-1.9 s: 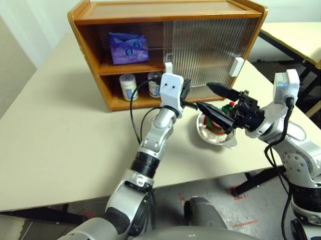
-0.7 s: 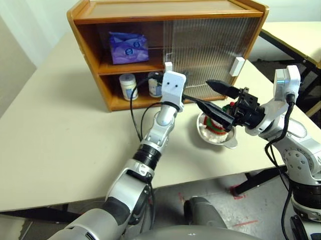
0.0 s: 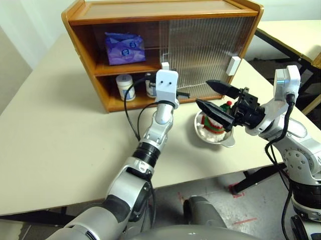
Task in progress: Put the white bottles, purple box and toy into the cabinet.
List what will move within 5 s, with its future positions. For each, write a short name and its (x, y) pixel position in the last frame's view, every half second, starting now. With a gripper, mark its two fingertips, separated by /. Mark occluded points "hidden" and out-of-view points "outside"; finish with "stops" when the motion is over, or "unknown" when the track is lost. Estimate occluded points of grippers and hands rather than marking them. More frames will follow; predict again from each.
ribbed glass sliding door: (198, 58) (192, 58) (178, 59) (165, 61) (148, 62) (135, 63) stops
left gripper: (170, 71)/(174, 72) (161, 73)/(166, 74) (148, 74)/(152, 74) (135, 74)/(139, 74) (118, 74)/(122, 74) (107, 76)/(111, 76) (119, 76)/(125, 76) (160, 74)/(173, 79) (136, 69)/(149, 82) (135, 71)/(149, 84) (135, 73)/(149, 87)
right gripper: (195, 100)/(206, 81) (195, 100)/(206, 81) (195, 100)/(205, 81) (194, 100)/(204, 81) (193, 98)/(202, 80) (193, 98)/(202, 80) (192, 98)/(202, 80) (192, 98)/(201, 80) (217, 79)/(224, 75) (230, 73)/(235, 70) (243, 66)/(247, 64)

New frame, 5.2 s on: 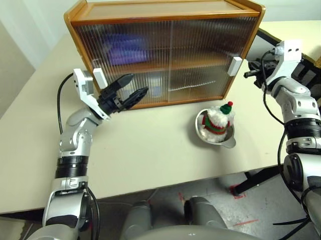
ribbed glass sliding door: (133, 64) (129, 64) (126, 64) (126, 64) (126, 64) (126, 64) (126, 64) (126, 64) (126, 64) (128, 64) (129, 64)
ribbed glass sliding door: (205, 59) (197, 59) (187, 60) (170, 61) (150, 62) (141, 62) (138, 63) (137, 63) (136, 63) (138, 63) (141, 63)
left gripper: (134, 74)/(148, 88) (135, 75)/(149, 88) (136, 76)/(150, 89) (136, 75)/(150, 88) (136, 75)/(151, 88) (137, 75)/(152, 88) (140, 75)/(154, 88) (143, 76)/(156, 89) (144, 76)/(157, 89) (142, 76)/(155, 89) (140, 77)/(154, 90)
right gripper: (248, 64)/(251, 62) (234, 66)/(236, 64) (221, 67)/(223, 65) (204, 70)/(206, 67) (184, 74)/(185, 72) (178, 75)/(180, 72) (185, 81)/(190, 76) (200, 100)/(212, 91) (210, 115)/(227, 105) (213, 118)/(227, 111) (215, 122)/(227, 117)

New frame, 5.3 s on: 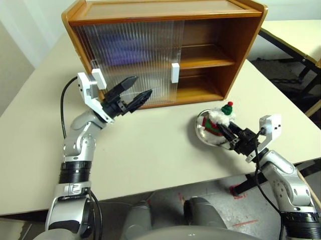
ribbed glass sliding door: (130, 64) (127, 64) (127, 64) (131, 64) (132, 64) (136, 63) (143, 62) (144, 61) (141, 61) (137, 62) (132, 64)
ribbed glass sliding door: (142, 62) (139, 63) (139, 63) (143, 62) (144, 62) (148, 62) (154, 61) (157, 61) (155, 61) (149, 61) (143, 63)
white plush toy with green hat: (216, 125) (227, 93) (225, 57) (221, 50) (216, 44) (209, 44) (207, 43) (210, 41) (204, 40) (197, 40) (191, 41)
steel bowl with handles: (215, 127) (213, 127) (213, 127) (216, 128) (216, 128) (219, 129) (224, 131) (227, 132) (225, 131) (220, 129) (215, 127)
left gripper: (138, 77)/(152, 90) (142, 76)/(156, 89) (142, 79)/(157, 93) (139, 83)/(154, 96) (138, 83)/(153, 97) (133, 85)/(150, 98) (129, 88)/(147, 100) (131, 88)/(148, 99) (136, 86)/(153, 98) (140, 84)/(156, 97) (142, 83)/(158, 97)
right gripper: (217, 124)/(227, 121) (231, 94)/(237, 91) (229, 57)/(234, 54) (225, 49)/(230, 47) (219, 43)/(224, 41) (212, 43)/(217, 40) (207, 42)/(216, 39) (203, 42)/(225, 35) (211, 39)/(236, 33) (224, 56)/(244, 53) (241, 88)/(249, 82)

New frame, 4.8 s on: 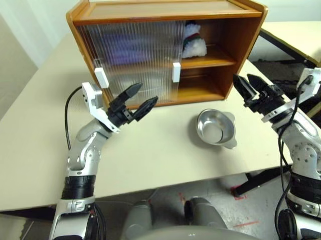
ribbed glass sliding door: (133, 63) (130, 64) (130, 64) (130, 64) (130, 64) (130, 64) (131, 63) (140, 61) (151, 61) (158, 61) (158, 61)
ribbed glass sliding door: (144, 62) (141, 63) (141, 63) (141, 63) (141, 63) (142, 63) (146, 62) (154, 61) (165, 61) (171, 61) (171, 61)
white plush toy with green hat: (192, 41) (189, 41) (189, 41) (189, 41) (189, 41) (190, 41) (195, 40) (205, 40) (215, 40) (222, 41) (222, 41)
steel bowl with handles: (217, 127) (214, 127) (214, 127) (214, 127) (214, 127) (213, 119) (209, 91) (206, 81) (208, 78) (213, 81) (214, 82)
left gripper: (142, 83)/(158, 97) (143, 83)/(159, 97) (142, 83)/(158, 97) (141, 82)/(156, 96) (139, 82)/(155, 95) (140, 82)/(155, 95) (139, 82)/(155, 96) (133, 84)/(150, 97) (126, 84)/(145, 96) (124, 82)/(144, 95) (131, 81)/(149, 93)
right gripper: (233, 74)/(248, 74) (245, 109)/(248, 97) (235, 131)/(238, 119) (227, 148)/(230, 137) (230, 144)/(230, 140) (230, 134)/(230, 130) (224, 103)/(225, 99) (218, 92)/(220, 88) (218, 87)/(220, 84) (222, 91)/(224, 87) (228, 98)/(234, 86)

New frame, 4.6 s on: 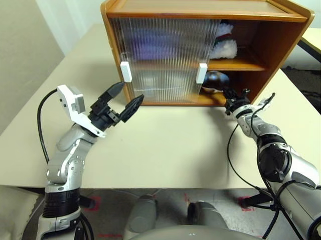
ribbed glass sliding door: (158, 61) (158, 61) (141, 63) (134, 64) (137, 63) (139, 63) (132, 64) stops
ribbed glass sliding door: (171, 61) (171, 61) (153, 62) (146, 63) (151, 63) (174, 62) (185, 61) (186, 61) (190, 61) (203, 60) (207, 60)
white plush toy with green hat: (222, 41) (222, 41) (202, 42) (195, 42) (199, 42) (200, 43) (193, 42) (191, 42) (194, 42) stops
steel bowl with handles: (214, 81) (214, 83) (199, 81) (193, 81) (196, 82) (198, 82) (191, 81) stops
left gripper: (124, 82)/(144, 94) (132, 80)/(150, 93) (139, 80)/(155, 94) (140, 81)/(156, 94) (138, 82)/(155, 95) (138, 82)/(155, 95) (141, 81)/(157, 94) (142, 80)/(159, 94) (142, 80)/(159, 93) (141, 81)/(158, 93) (135, 89)/(152, 100)
right gripper: (223, 92)/(225, 87) (229, 100)/(236, 86) (208, 110)/(212, 104) (182, 98)/(185, 95) (174, 77)/(177, 76) (197, 71)/(201, 70) (223, 74)/(226, 74) (211, 76)/(214, 75) (211, 71)/(214, 70) (227, 69)/(230, 69) (220, 82)/(235, 78)

